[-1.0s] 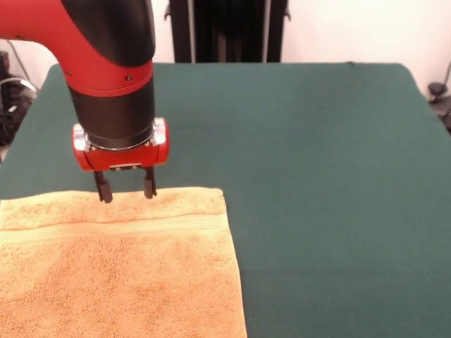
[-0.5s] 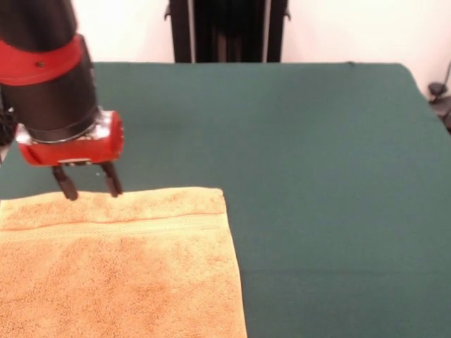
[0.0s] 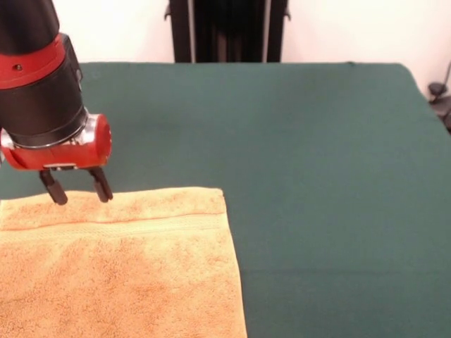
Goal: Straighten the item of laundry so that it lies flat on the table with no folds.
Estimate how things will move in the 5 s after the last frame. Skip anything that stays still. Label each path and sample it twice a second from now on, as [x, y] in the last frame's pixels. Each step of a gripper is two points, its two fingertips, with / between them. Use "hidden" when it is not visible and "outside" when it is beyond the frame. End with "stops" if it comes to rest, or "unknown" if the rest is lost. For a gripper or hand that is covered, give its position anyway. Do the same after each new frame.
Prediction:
gripper: [102, 199]/[70, 201] [119, 217]/[87, 219] [139, 242]/[108, 244] [149, 248]/[120, 250] [149, 249]/[119, 250] [149, 248]/[119, 249] [148, 233]/[119, 234] [154, 209]/[126, 210] [158, 198]/[131, 200] [158, 193]/[131, 195] [161, 186]/[135, 188]

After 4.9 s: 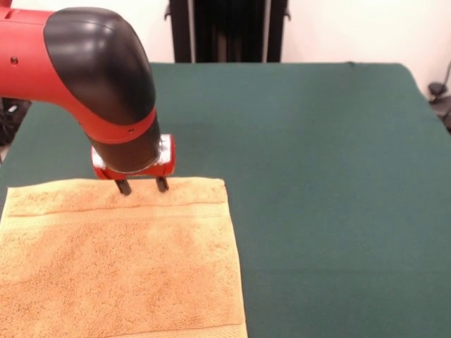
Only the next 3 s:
gripper: [159, 189]/[133, 191] [162, 182]/[136, 183] [168, 156]/[144, 158] [162, 92]/[137, 94] [126, 89]/[96, 86] [105, 131]/[71, 126] [70, 230]/[31, 225]

